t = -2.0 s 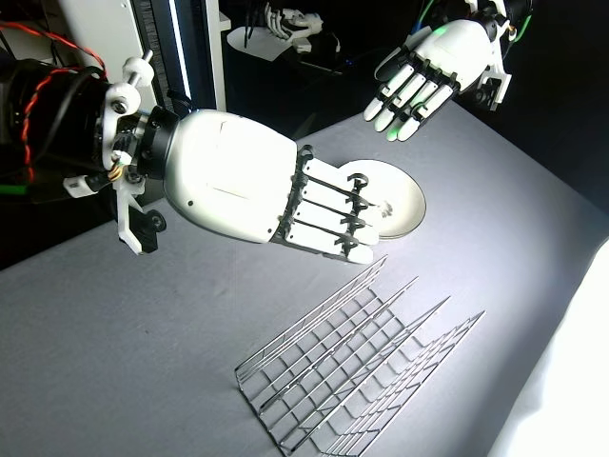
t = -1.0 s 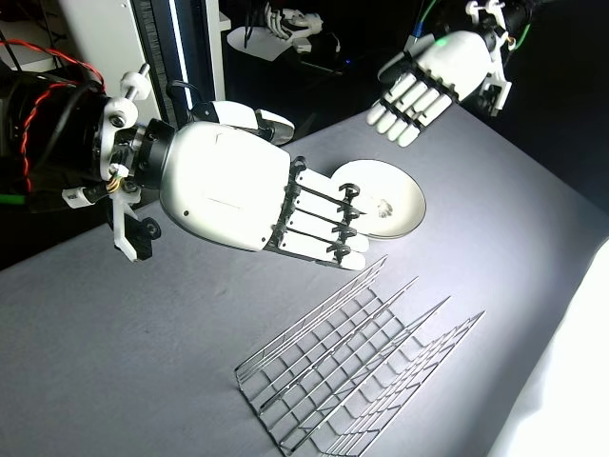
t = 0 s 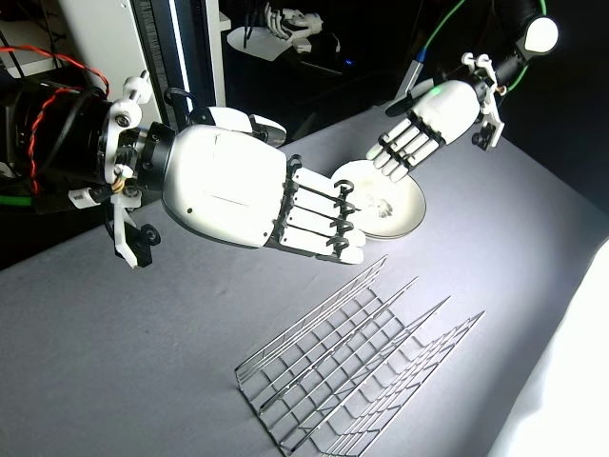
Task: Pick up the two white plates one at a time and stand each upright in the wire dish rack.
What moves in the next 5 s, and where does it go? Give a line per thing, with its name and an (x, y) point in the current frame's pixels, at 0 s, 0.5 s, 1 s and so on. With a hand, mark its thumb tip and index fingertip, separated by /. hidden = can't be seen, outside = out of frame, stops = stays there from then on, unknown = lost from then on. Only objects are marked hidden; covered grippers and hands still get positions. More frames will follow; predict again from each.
white plate: (378, 199) (378, 199) (377, 199) (375, 199) (371, 201) (363, 203) stops
left robot hand: (284, 138)/(357, 196) (279, 138)/(353, 192) (278, 132)/(355, 184) (277, 131)/(352, 181) (269, 134)/(347, 172) (254, 182)/(340, 169) (248, 226)/(342, 179) (250, 222)/(348, 180) (252, 218)/(354, 181) (254, 219)/(355, 184) (276, 228)/(362, 193)
right robot hand: (386, 113)/(368, 157) (393, 132)/(375, 176) (398, 137)/(381, 181) (395, 137)/(376, 180) (383, 142)/(362, 183) (368, 148)/(346, 186) stops

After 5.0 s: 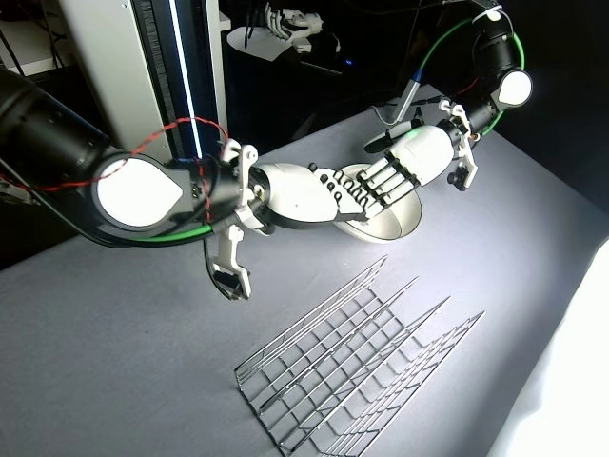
white plate: (360, 203) (360, 203) (360, 203) (360, 203) (358, 200) (354, 197) (357, 185) (372, 178) (407, 178) (425, 182) (418, 220)
left robot hand: (276, 228)/(362, 193) (288, 233)/(365, 197) (300, 237)/(368, 201) (314, 230)/(366, 196) (320, 218)/(366, 191) (325, 206)/(366, 183) (340, 188)/(378, 158) (362, 164)/(392, 143) (402, 147)/(436, 138) (422, 148)/(462, 138) (414, 181)/(462, 179)
right robot hand: (365, 149)/(345, 188) (366, 149)/(346, 188) (366, 149)/(346, 188) (366, 149)/(346, 188) (366, 148)/(349, 188) (390, 134)/(389, 184) (420, 104)/(435, 158) (422, 93)/(438, 146) (429, 97)/(443, 152) (422, 107)/(431, 162) (406, 115)/(411, 169)

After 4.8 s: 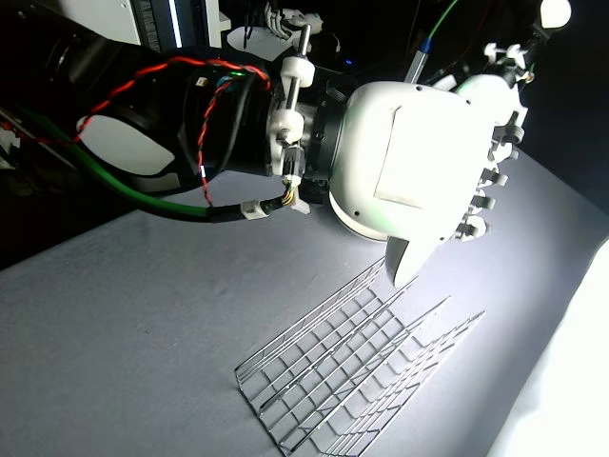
white plate: (427, 200) (403, 250) (379, 299) (351, 346) (331, 374) (327, 384) (336, 390) stops
white plate: (377, 203) (377, 203) (377, 203) (377, 203) (377, 203) (377, 203) (379, 203) hidden hidden (396, 198) (396, 198)
left robot hand: (426, 162)/(471, 157) (396, 209)/(449, 211) (366, 255)/(427, 266) (339, 298)/(396, 325) (319, 323)/(368, 360) (312, 327)/(374, 370) (330, 308)/(435, 381) (355, 240)/(454, 276) (351, 204)/(440, 187) (324, 220)/(417, 172) (324, 216)/(400, 174)
right robot hand: (411, 112)/(417, 167) (400, 118)/(401, 173) (388, 124)/(386, 179) (388, 131)/(387, 185) (391, 134)/(391, 188) (390, 135)/(390, 188) (389, 135)/(388, 188) (386, 134)/(385, 186) stops

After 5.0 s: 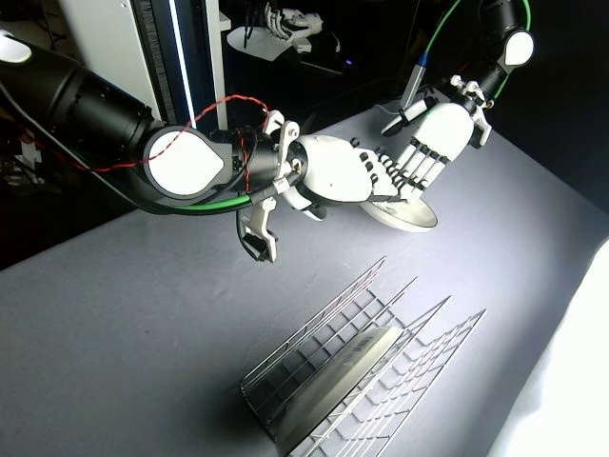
white plate: (396, 198) (396, 198) (396, 198) (392, 197) (384, 193) (375, 186) (371, 168) (391, 170) (403, 194) (400, 235) (377, 278)
left robot hand: (324, 216)/(400, 174) (329, 217)/(398, 178) (348, 224)/(406, 188) (358, 222)/(408, 191) (356, 204)/(399, 182) (354, 184)/(391, 169) (360, 153)/(394, 137) (383, 140)/(425, 130) (394, 156)/(442, 151) (389, 194)/(442, 195) (364, 236)/(420, 247)
right robot hand: (383, 133)/(383, 186) (383, 133)/(383, 186) (383, 133)/(383, 186) (384, 133)/(385, 186) (387, 133)/(390, 186) (396, 132)/(402, 185) (420, 126)/(433, 182) (427, 127)/(434, 186) (425, 129)/(433, 186) (418, 130)/(430, 187) (416, 132)/(429, 188)

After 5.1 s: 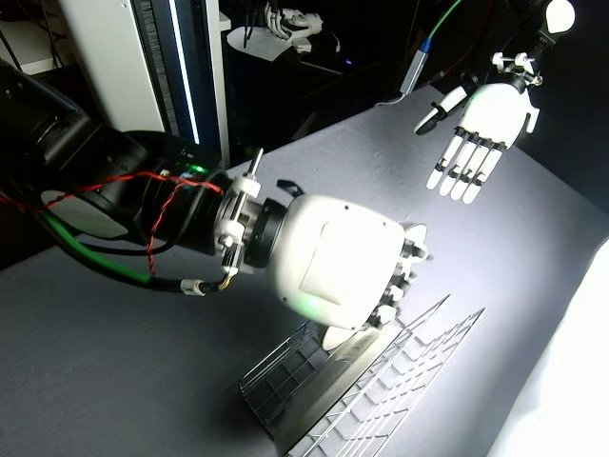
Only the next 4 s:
white plate: (370, 284) (363, 296) (352, 302) stops
left robot hand: (358, 243)/(412, 253) (346, 256)/(396, 268) (335, 264)/(385, 272) (335, 261)/(400, 264) (348, 252)/(414, 252) (365, 241)/(427, 240) (382, 231)/(441, 228) (370, 202)/(437, 175) (343, 191)/(413, 144)
right robot hand: (416, 132)/(429, 188) (416, 132)/(429, 188) (416, 132)/(429, 188) (416, 132)/(429, 188) (416, 132)/(429, 187) (415, 132)/(429, 187) (415, 132)/(428, 187) (407, 122)/(421, 171) (406, 105)/(416, 148)

